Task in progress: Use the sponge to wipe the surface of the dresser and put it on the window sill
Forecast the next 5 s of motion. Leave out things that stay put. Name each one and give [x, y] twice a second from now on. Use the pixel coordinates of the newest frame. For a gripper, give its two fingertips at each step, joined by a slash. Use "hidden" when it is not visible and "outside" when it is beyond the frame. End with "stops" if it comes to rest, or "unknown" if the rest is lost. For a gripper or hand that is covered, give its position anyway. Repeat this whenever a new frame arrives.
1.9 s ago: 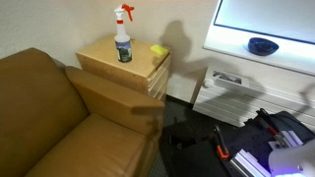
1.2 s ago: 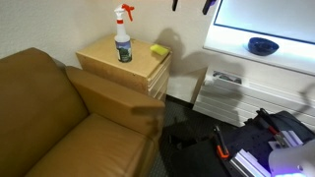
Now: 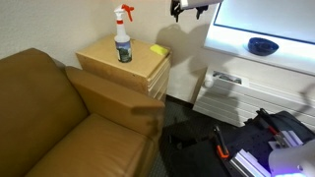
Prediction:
gripper: [195, 17]/[177, 20] [187, 20]/[169, 20] [176, 31]/[160, 33] [170, 36]/[157, 39] [166, 40]/[154, 42] [167, 41]/[157, 46] [163, 43]/[154, 48] [165, 47]/[155, 52] [164, 48]/[155, 53] [164, 48]/[157, 52] [163, 49]/[160, 51]

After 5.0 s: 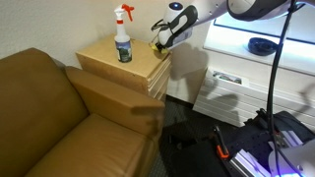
yellow sponge: [160, 49] [155, 55] [151, 60] [147, 65] [152, 63] [161, 55] [165, 50] [161, 51] [153, 58] [146, 67] [147, 69]
gripper: [163, 49]/[160, 51] [163, 50]/[161, 51] [157, 57]/[155, 58] [150, 66]/[149, 67] [154, 62]/[153, 63] [165, 56]/[163, 57] [169, 50]/[168, 51] [165, 51]/[164, 52] [156, 58]/[155, 59] [147, 68]/[146, 70] [151, 69]/[149, 70]

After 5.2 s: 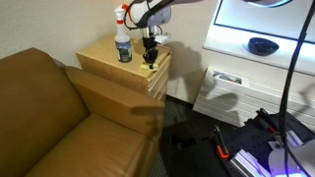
yellow sponge: [149, 67] [154, 59] [157, 52] [160, 48] [168, 42] [182, 29] [203, 23] [226, 19] [250, 15] [248, 24] [243, 34]
gripper: [153, 68]/[152, 69] [157, 60]/[156, 61] [161, 53]/[160, 54] [162, 49]/[160, 50] [171, 43]/[169, 45] [182, 28]/[180, 28] [216, 19]/[214, 20] [262, 8]/[259, 9] [259, 14]/[256, 14] [244, 34]/[241, 34] [240, 37]/[238, 37]

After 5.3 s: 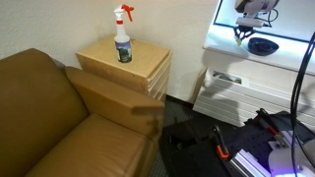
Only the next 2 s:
yellow sponge: [239, 41] [241, 46] [243, 49] stops
gripper: [240, 42]/[238, 42] [244, 48]/[241, 47] [249, 45]/[240, 43] [244, 34]/[231, 31] [250, 17]/[235, 15]

